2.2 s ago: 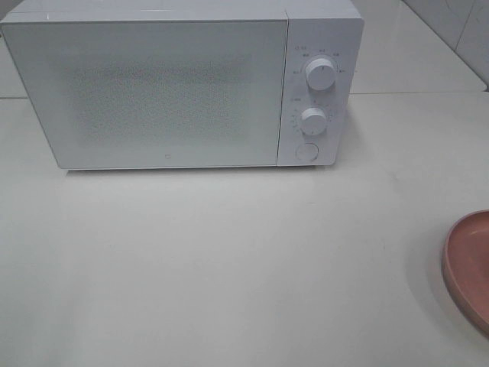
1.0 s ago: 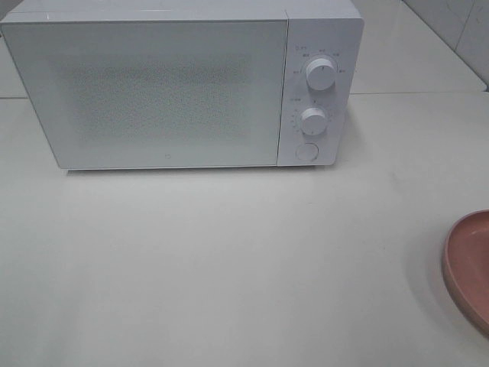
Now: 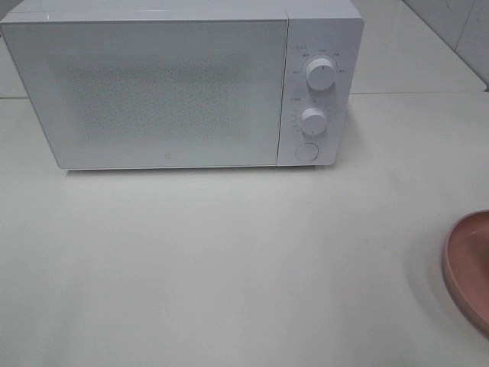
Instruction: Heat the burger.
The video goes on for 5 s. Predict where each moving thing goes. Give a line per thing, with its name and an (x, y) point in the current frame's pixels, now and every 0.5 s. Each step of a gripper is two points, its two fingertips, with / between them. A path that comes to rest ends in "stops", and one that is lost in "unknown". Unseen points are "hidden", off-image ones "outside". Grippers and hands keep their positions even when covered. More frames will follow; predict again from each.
black robot gripper: outside (472, 75)/(478, 63) (458, 92)/(464, 81) (401, 115)/(409, 108) (361, 140)/(368, 135) (335, 151)/(341, 147) (328, 147)/(334, 143) (337, 140)/(341, 142) (342, 153)/(343, 160) (337, 165)/(338, 173) (328, 177)/(330, 184)

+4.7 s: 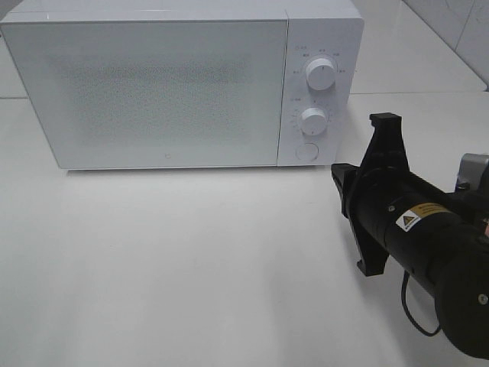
white microwave door: (151, 95) (151, 95) (151, 95) (151, 95) (151, 95) (151, 95) (151, 95) (151, 95) (148, 101) (132, 129) (105, 157)
black robot gripper: (334, 166)/(335, 174) (325, 184)/(326, 191) (313, 176)/(314, 183) (310, 164)/(311, 170) (307, 153)/(307, 159) (304, 148)/(305, 154) stops

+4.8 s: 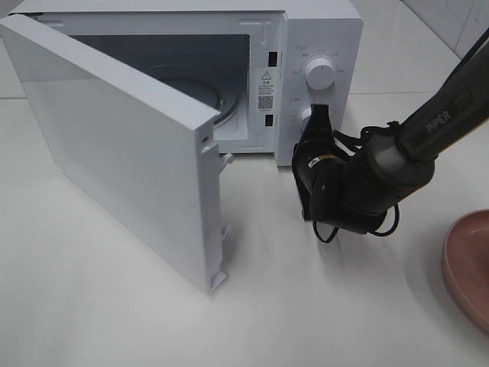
white microwave door: (122, 147) (79, 172) (47, 191) stops
black robot gripper: (302, 148)/(303, 154) (303, 146)/(303, 152) (306, 144)/(307, 151) (308, 155)/(309, 161) (305, 171)/(307, 177) (310, 209)/(316, 212) (337, 254)/(352, 254) (371, 279)/(395, 276) (413, 274)/(442, 269) (433, 263)/(461, 254) (427, 275)/(477, 266)

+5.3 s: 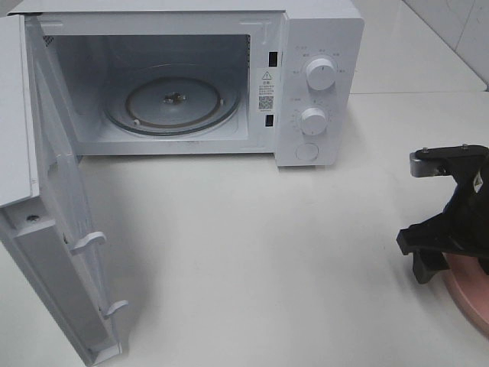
pink plate: (481, 271) (481, 271) (481, 271) (481, 274) (481, 279) (482, 283) (486, 285) (487, 286) (487, 286) hidden hidden
black robot gripper: (423, 282)/(487, 273) (411, 286)/(478, 281) (407, 283)/(471, 279) (412, 287)/(465, 284) (427, 289)/(457, 287) (438, 290)/(454, 286) (447, 299)/(461, 294) (451, 309)/(464, 302) (458, 306)/(471, 299) (472, 291)/(482, 284) (473, 282)/(481, 273)

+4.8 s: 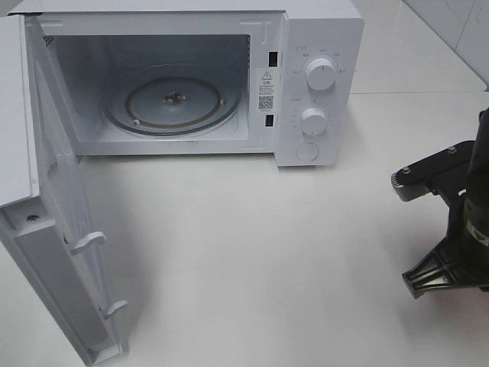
pink plate: hidden (487, 246) (483, 244) (468, 245) (449, 248) (415, 245) (372, 237) (327, 229) (294, 221) (271, 216) (256, 206)
burger: hidden hidden hidden (461, 202) (448, 206) (404, 203) (348, 194) (295, 190) (261, 186) (236, 184) (221, 176)
black robot gripper: (477, 284)/(485, 275) (468, 280)/(474, 269) (455, 277)/(461, 264) (446, 271)/(451, 255) (454, 257)/(461, 240) (436, 243)/(443, 226) (396, 232)/(398, 216) (359, 224)/(358, 208) (330, 213)/(327, 197) (311, 201)/(307, 185) (303, 183)/(299, 168)

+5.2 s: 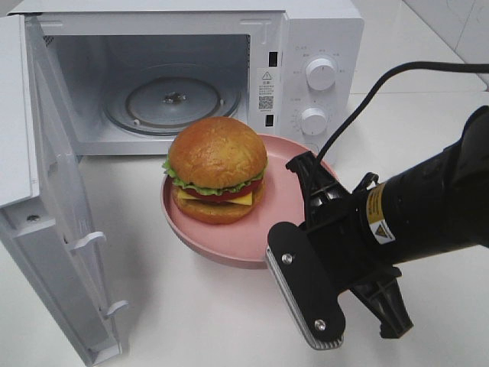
pink plate: (251, 200) (232, 184) (212, 169) (191, 158) (184, 141) (174, 130) (171, 122) (173, 111) (175, 99) (176, 94) (177, 93)
burger: (217, 170) (199, 154) (180, 140) (163, 129) (161, 114) (152, 104) (149, 97) (151, 84) (154, 72) (156, 67) (157, 67)
black robot gripper: (301, 174)/(297, 159) (290, 157)/(286, 141) (260, 140)/(256, 126) (230, 127)/(227, 113) (220, 108)/(217, 95) (209, 97)/(205, 85) (203, 91)/(200, 79) (203, 84)/(200, 73) (203, 77)/(200, 67) stops

